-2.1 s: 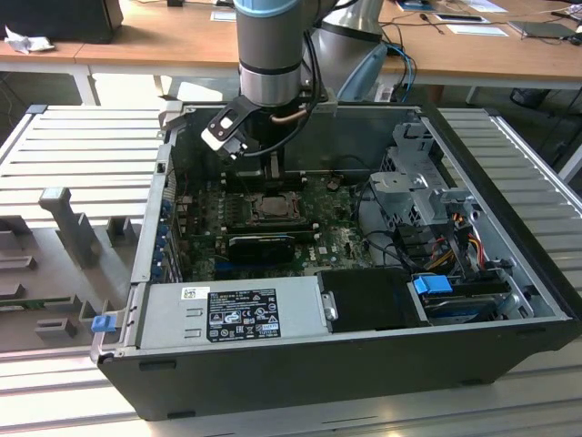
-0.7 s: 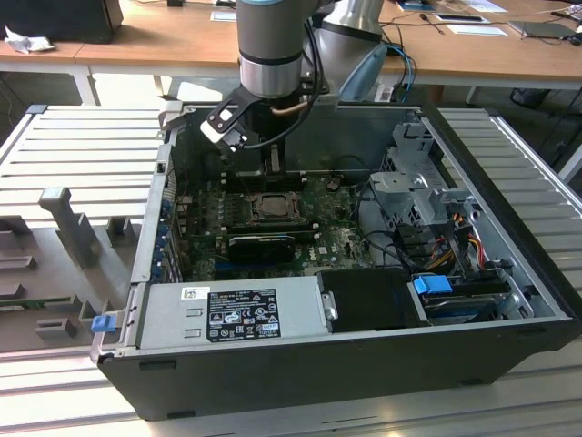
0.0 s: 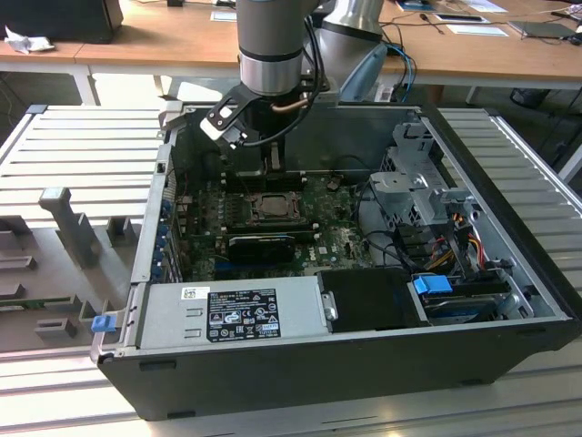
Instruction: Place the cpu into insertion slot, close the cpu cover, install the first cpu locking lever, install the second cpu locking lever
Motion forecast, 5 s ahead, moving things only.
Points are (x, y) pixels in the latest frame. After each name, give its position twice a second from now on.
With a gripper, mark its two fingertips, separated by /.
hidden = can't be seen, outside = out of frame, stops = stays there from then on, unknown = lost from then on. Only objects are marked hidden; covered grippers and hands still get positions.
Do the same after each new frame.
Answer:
gripper: (272, 188)/(272, 188) (272, 187)/(272, 187) (272, 185)/(272, 185) (273, 183)/(272, 182) (273, 178)/(273, 178) stops

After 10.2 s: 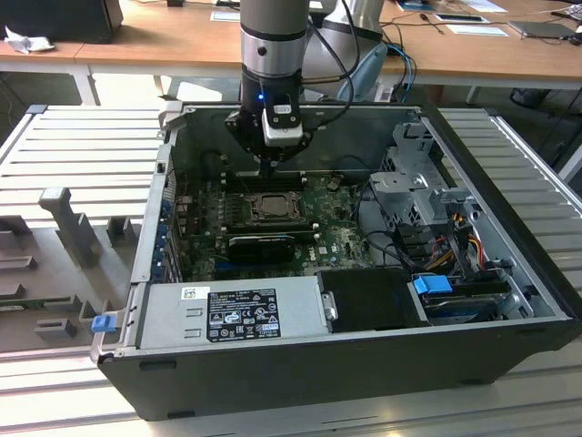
gripper: (267, 177)/(267, 177) (267, 177)/(266, 177) (267, 177)/(266, 177) (266, 178)/(266, 178) (258, 179)/(258, 179) (257, 181)/(256, 181) (245, 182)/(245, 182) (239, 182)/(238, 182) (231, 182)/(231, 182) (230, 179)/(229, 179) (227, 177)/(227, 177)

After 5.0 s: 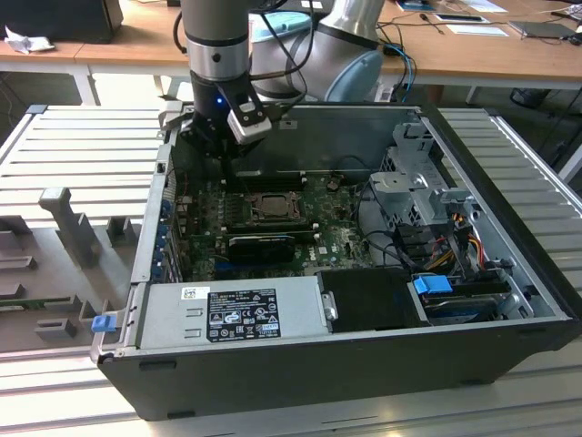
metal cpu locking lever: (243, 183) (243, 183) (250, 181) (264, 184) (269, 186) stops
gripper: (227, 177)/(227, 177) (229, 174)/(228, 174) (238, 174)/(237, 174) (251, 173)/(251, 173) (266, 174)/(265, 174) (266, 175)/(266, 175) (268, 179)/(267, 179) (268, 178)/(267, 178) (268, 182)/(268, 182) (272, 183)/(272, 183) (276, 184)/(275, 184)

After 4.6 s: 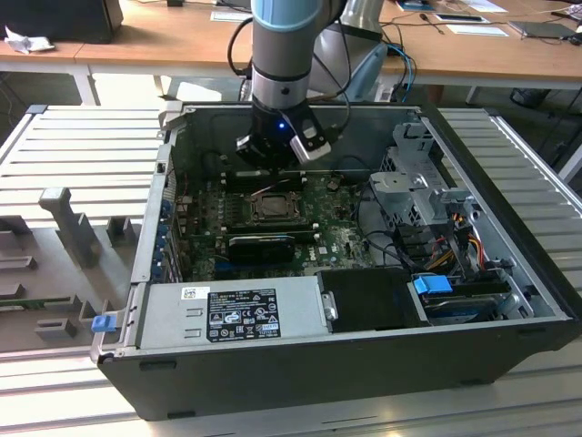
gripper: (272, 183)/(272, 183) (277, 185)/(277, 185) (281, 186)/(280, 186) (282, 188)/(281, 188) (282, 189)/(281, 189) (282, 190)/(281, 190) (282, 190)/(282, 190) (282, 189)/(282, 189) (282, 192)/(282, 192) stops

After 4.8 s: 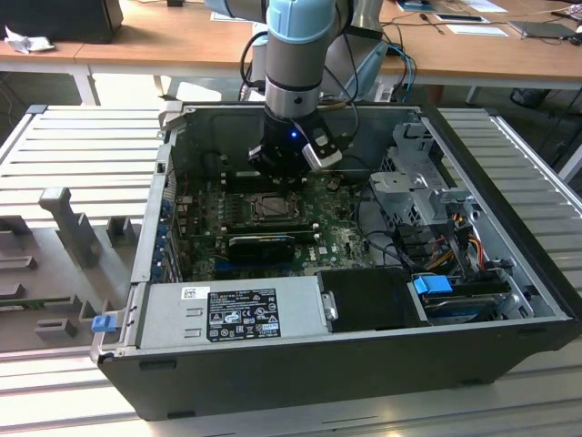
gripper: (283, 193)/(282, 193) (283, 196)/(283, 196) (283, 193)/(283, 193) (283, 186)/(283, 186) (283, 182)/(283, 182) (283, 183)/(283, 183) (284, 184)/(283, 184) (284, 184)/(283, 184) (284, 187)/(284, 187) (285, 179)/(284, 179) (285, 172)/(285, 172)

